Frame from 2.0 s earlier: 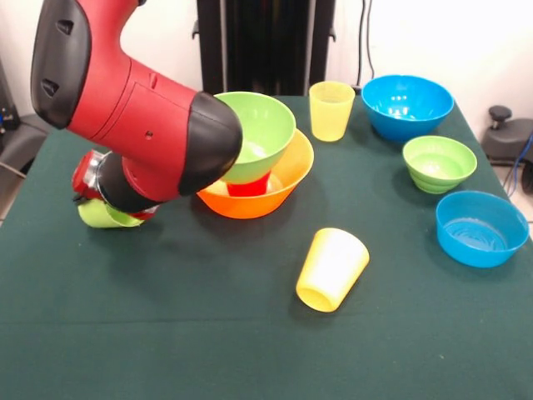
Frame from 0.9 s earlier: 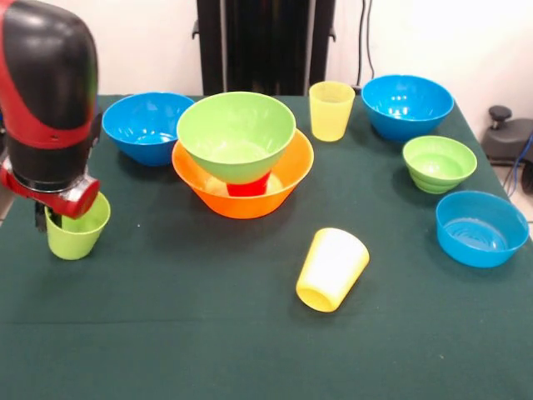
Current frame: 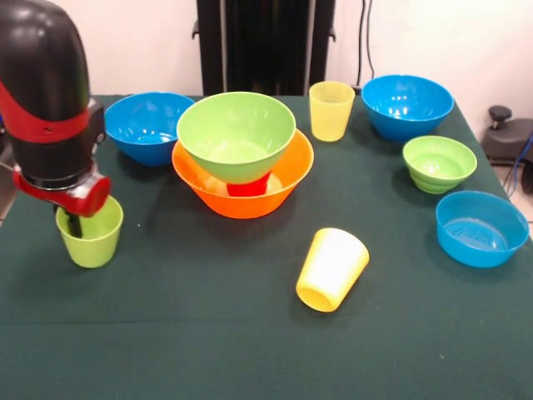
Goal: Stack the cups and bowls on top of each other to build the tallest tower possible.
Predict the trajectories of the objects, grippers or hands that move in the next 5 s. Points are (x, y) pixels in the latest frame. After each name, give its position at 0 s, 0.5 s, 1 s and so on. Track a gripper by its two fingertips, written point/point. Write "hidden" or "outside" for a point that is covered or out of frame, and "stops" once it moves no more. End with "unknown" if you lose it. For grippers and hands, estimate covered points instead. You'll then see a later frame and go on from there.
green cup: (90, 230) (147, 224) (176, 208) (211, 187) (230, 185) (240, 190) (243, 193) (247, 182) (240, 170) (239, 165) (244, 148)
gripper: (87, 236)/(87, 236) (130, 235)/(130, 235) (164, 214)/(164, 214) (195, 194)/(195, 194) (210, 196)/(210, 196) (220, 202)/(220, 202) (221, 207)/(221, 207) (220, 191)/(220, 191) (210, 183)/(210, 183) (208, 177)/(208, 177) (212, 164)/(212, 164)

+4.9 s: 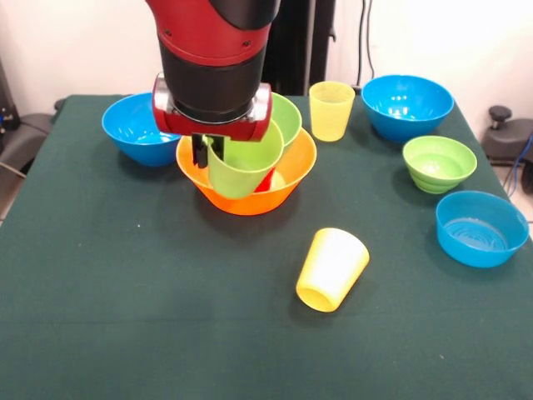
green cup: (243, 154) (245, 128) (243, 114) (246, 115) (249, 108) (251, 108) (252, 118) (257, 112) (262, 72) (262, 36) (256, 18)
gripper: (212, 166)/(212, 166) (213, 135)/(213, 135) (212, 125)/(212, 125) (216, 124)/(216, 124) (220, 117)/(220, 117) (226, 115)/(226, 115) (227, 137)/(227, 137) (233, 127)/(233, 127) (235, 84)/(235, 84) (234, 37)/(234, 37) (229, 33)/(229, 33)

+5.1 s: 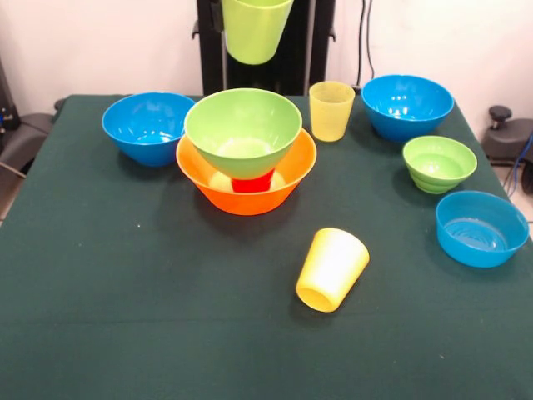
green cup: (256, 17) (267, 40) (268, 54) (254, 63) (244, 72) (245, 86) (255, 100) (258, 104) (260, 105) (250, 122) (250, 122)
gripper: (229, 31)/(229, 31) (241, 53)/(241, 53) (244, 70)/(244, 70) (233, 77)/(233, 77) (221, 87)/(221, 87) (224, 102)/(224, 102) (234, 113)/(234, 113) (239, 120)/(239, 120) (240, 119)/(240, 119) (257, 119)/(228, 120) (258, 121)/(228, 123)

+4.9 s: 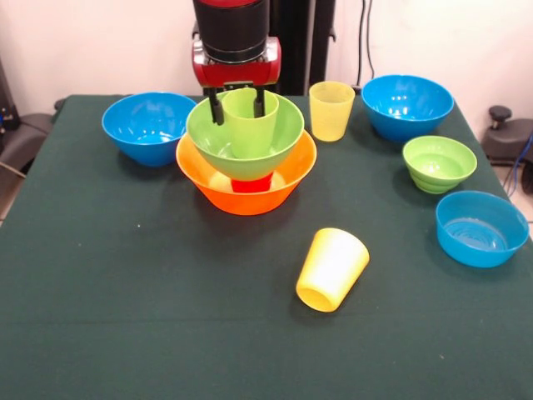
gripper: (258, 121)/(228, 123) (261, 122)/(231, 124) (263, 118)/(233, 120) (261, 107)/(231, 110) (245, 94)/(213, 96) (235, 85)/(201, 87) (213, 93)/(178, 94) (173, 138)/(138, 140) (162, 171)/(130, 183) (172, 175)/(146, 194) (178, 165)/(156, 187)

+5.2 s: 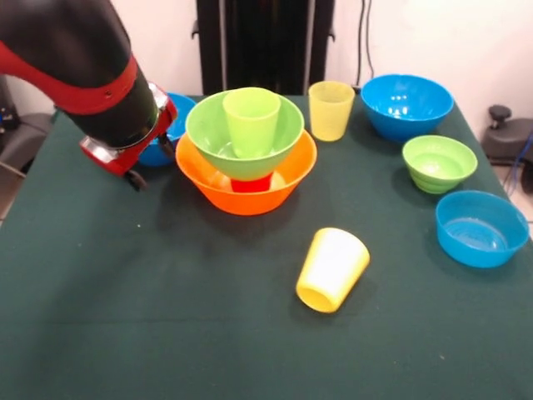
gripper: (174, 159)/(152, 182) (159, 158)/(138, 184) (163, 160)/(142, 186) (170, 159)/(150, 185) (176, 148)/(156, 174) (174, 148)/(155, 174) (166, 149)/(147, 175) (156, 139)/(140, 167) (155, 120)/(144, 149) (157, 119)/(147, 149) (172, 139)/(163, 166)

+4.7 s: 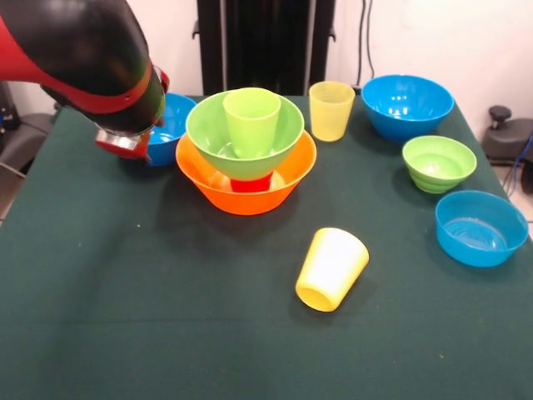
gripper: (161, 123)/(151, 152) (176, 144)/(167, 171) (177, 144)/(169, 170) (169, 140)/(161, 166) (166, 138)/(157, 164) (159, 140)/(149, 165) (155, 137)/(146, 162) (156, 138)/(148, 163) (162, 154)/(154, 177) (155, 157)/(147, 180) (155, 149)/(147, 171)

